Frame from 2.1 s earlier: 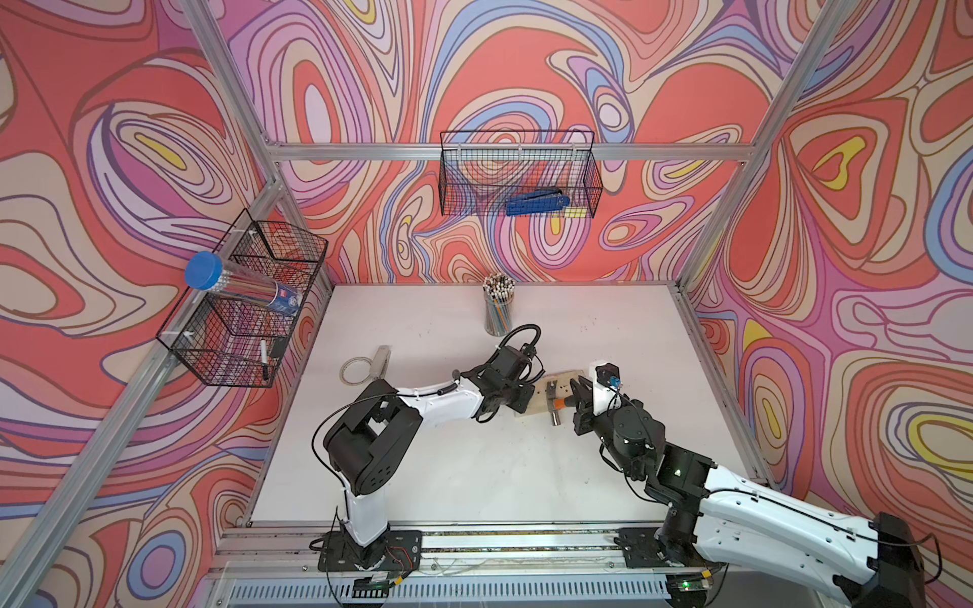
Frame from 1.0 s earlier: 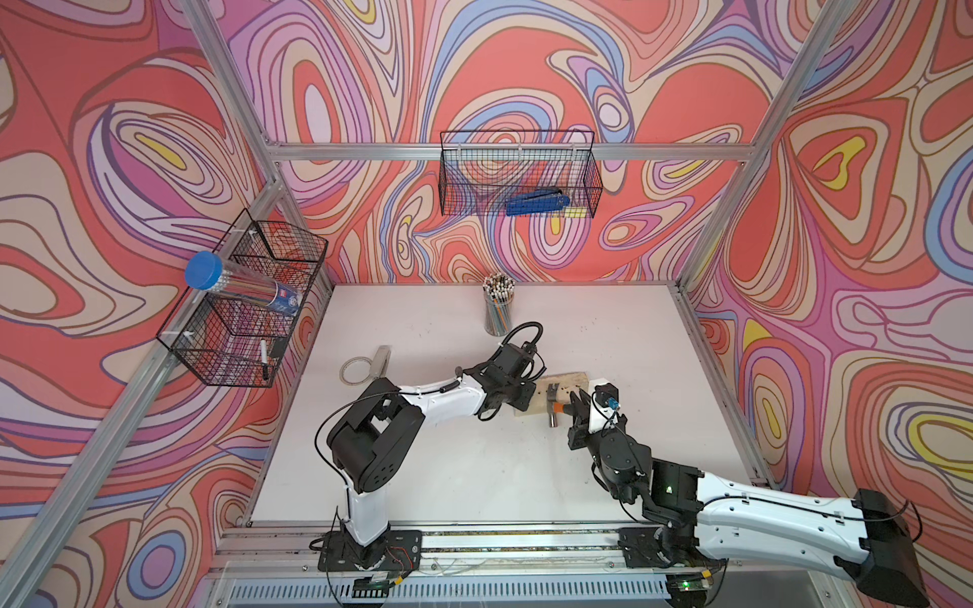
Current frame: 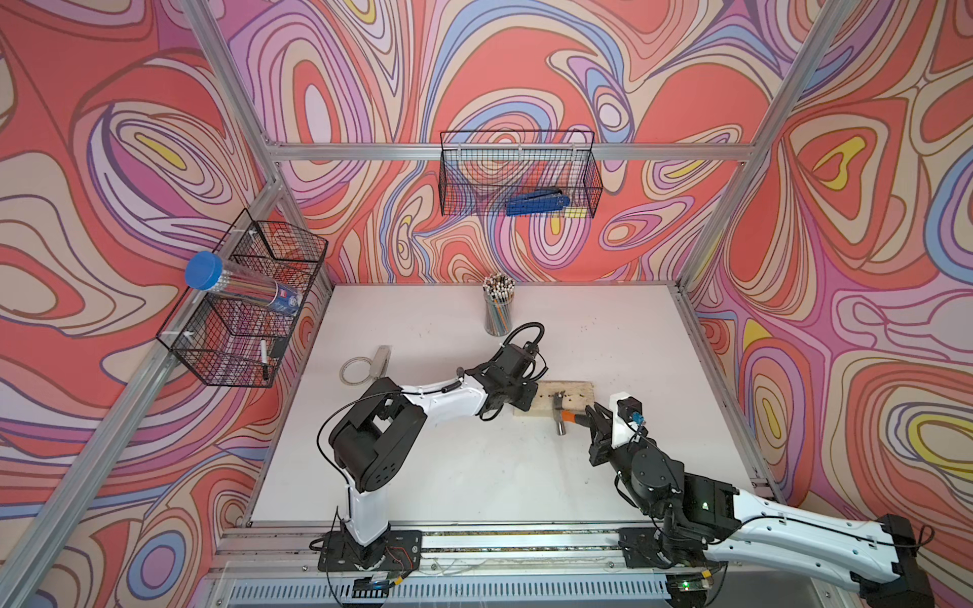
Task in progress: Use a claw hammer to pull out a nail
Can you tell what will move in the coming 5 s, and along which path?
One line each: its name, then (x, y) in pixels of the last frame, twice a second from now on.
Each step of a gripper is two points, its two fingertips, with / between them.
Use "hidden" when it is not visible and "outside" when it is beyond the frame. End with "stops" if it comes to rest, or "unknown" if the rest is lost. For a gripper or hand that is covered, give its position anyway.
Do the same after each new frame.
claw hammer with orange and black handle: (578, 418) (590, 406) (581, 401) (566, 379) (560, 376) (556, 380) (553, 384) (552, 389) (555, 393) (561, 394) (565, 395)
robot's left gripper: (520, 390)/(533, 397) (520, 389)/(535, 396) (514, 389)/(531, 398) (493, 390)/(513, 402) (490, 399)/(509, 415) (498, 400)/(513, 417) (508, 406)/(509, 407) (504, 406)/(505, 407) (465, 401)/(466, 401) (450, 413)/(451, 412) (443, 411)/(451, 409)
robot's right gripper: (588, 407)/(594, 405) (600, 395)/(607, 393) (585, 379)/(592, 377) (570, 344)/(577, 342) (575, 339)/(580, 339) (568, 341)/(573, 342) (567, 341)/(571, 342) (563, 349)/(567, 350) (568, 351)/(572, 352) (571, 355)/(576, 356) (574, 358)/(579, 359)

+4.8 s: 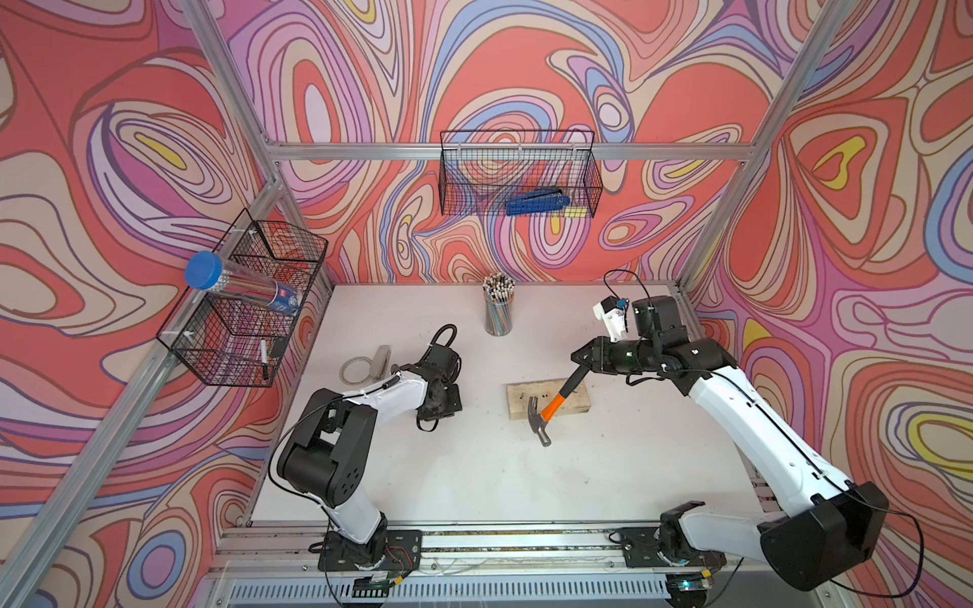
claw hammer with orange and black handle: (562, 394) (569, 397) (579, 401) (595, 407) (604, 406) (601, 399) (591, 388) (582, 377) (572, 366) (585, 367) (602, 407)
robot's left gripper: (446, 411)/(450, 410) (441, 412)/(451, 410) (457, 406)/(467, 405) (480, 404)/(491, 403) (491, 383)/(501, 383) (500, 378)/(510, 378) (500, 399)/(508, 399) (501, 419)/(508, 419) (518, 429)/(526, 430) (517, 423)/(526, 424) (492, 375)/(506, 377)
robot's right gripper: (573, 357)/(577, 358) (578, 359)/(583, 360) (587, 363)/(592, 364) (604, 373)/(610, 374) (612, 371)/(618, 372) (613, 365)/(619, 366) (603, 354)/(609, 356) (586, 337)/(592, 338) (573, 324)/(579, 325) (595, 331)/(601, 331) (613, 371)/(619, 372)

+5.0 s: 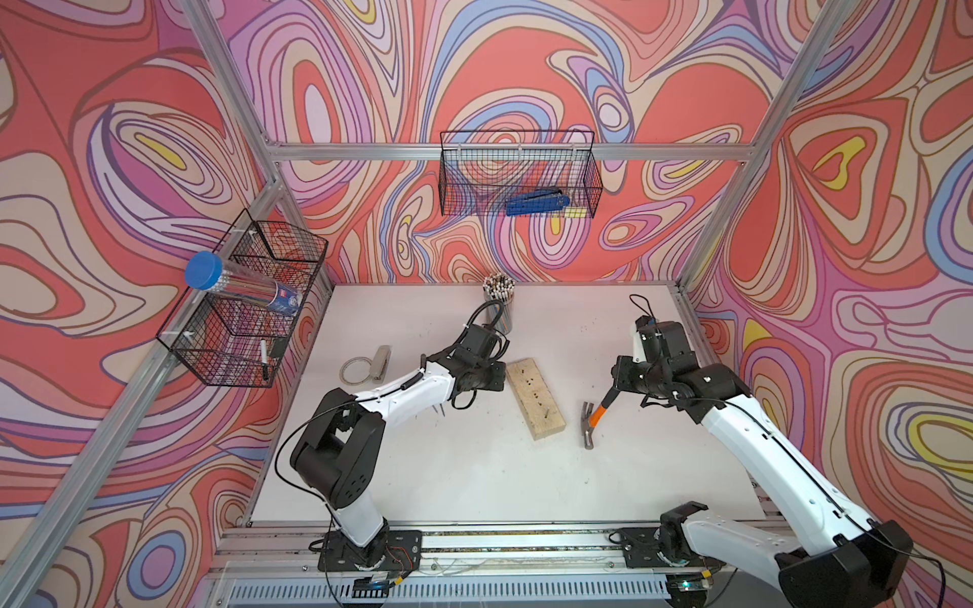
claw hammer with orange and black handle: (602, 407) (599, 426) (590, 432) (587, 419) (580, 387) (581, 378) (577, 367) (565, 356) (553, 351) (546, 341) (555, 342)
robot's left gripper: (492, 375)/(506, 377) (504, 358)/(517, 360) (502, 359)/(513, 361) (488, 371)/(499, 373) (483, 388)/(494, 388) (480, 386)/(493, 386) (472, 373)/(490, 367) (483, 371)/(510, 366) (472, 364)/(499, 363) (498, 363)/(512, 365) (499, 363)/(510, 365)
robot's right gripper: (613, 371)/(619, 372) (611, 391)/(617, 392) (602, 396)/(608, 397) (596, 384)/(602, 386) (584, 349)/(590, 350) (586, 344)/(592, 344) (595, 332)/(601, 332) (584, 321)/(589, 321) (576, 317)/(580, 317) (576, 306)/(579, 306) (589, 308)/(592, 308)

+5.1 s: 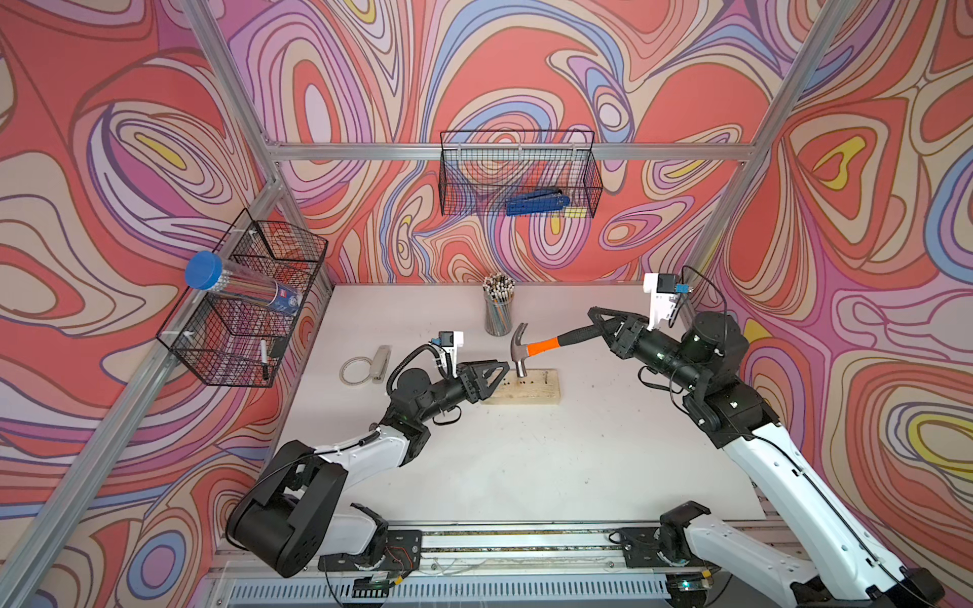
claw hammer with orange and black handle: (556, 342) (553, 343) (547, 345) (543, 350) (533, 357) (529, 359) (531, 356) stops
robot's left gripper: (498, 363)/(509, 366) (508, 353)/(515, 356) (511, 347)/(512, 348) (510, 351)/(511, 351) (497, 343)/(498, 342) (493, 342)/(494, 339) (498, 343)/(498, 341) (496, 340)/(497, 337) stops
robot's right gripper: (591, 310)/(594, 310) (584, 311)/(586, 311) (582, 311)/(583, 312) (584, 328)/(592, 330) (596, 337)/(611, 341) (584, 351)/(591, 355) (567, 354)/(569, 356) (565, 344)/(566, 345) (568, 347)/(571, 349) (571, 348)/(575, 352) (559, 341)/(559, 343)

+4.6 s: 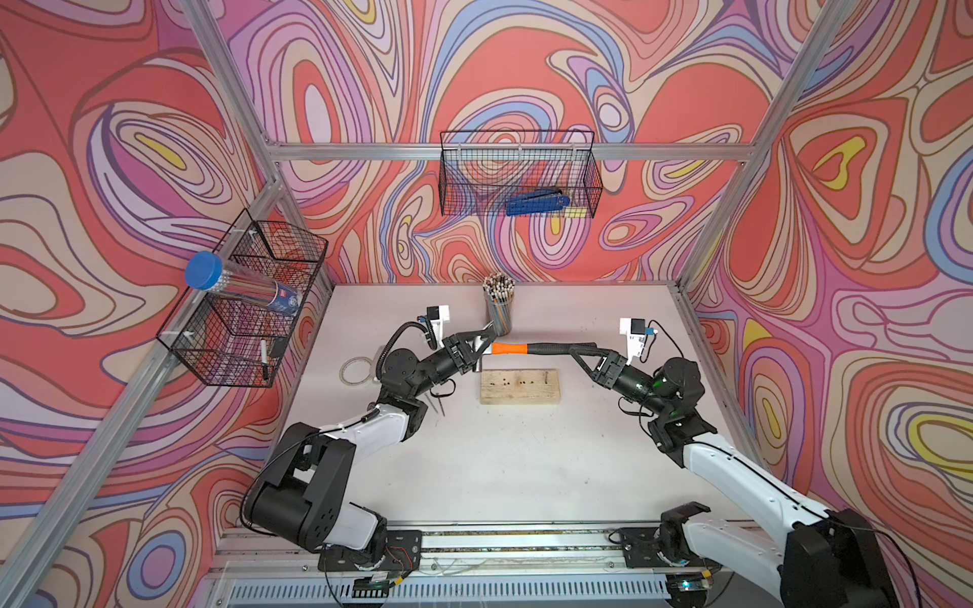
claw hammer with orange and black handle: (532, 350) (532, 350) (531, 350) (543, 354) (573, 365) (585, 377) (586, 382) (585, 381) (582, 379) (573, 382) (566, 380)
robot's left gripper: (495, 335)/(495, 333) (494, 335)/(494, 332) (493, 335)/(493, 332) (489, 342)/(489, 336) (496, 351)/(509, 349) (506, 368)/(522, 371) (504, 363)/(518, 366) (502, 374)/(511, 376) (506, 376)/(521, 380) (510, 388)/(524, 393) (510, 390)/(524, 396)
robot's right gripper: (570, 348)/(573, 351) (557, 341)/(557, 342) (557, 341)/(557, 341) (567, 339)/(569, 339) (596, 350)/(602, 350) (605, 361)/(612, 361) (605, 365)/(611, 365) (600, 364)/(606, 365) (595, 359)/(602, 359) (580, 358)/(586, 357) (570, 357)/(576, 356)

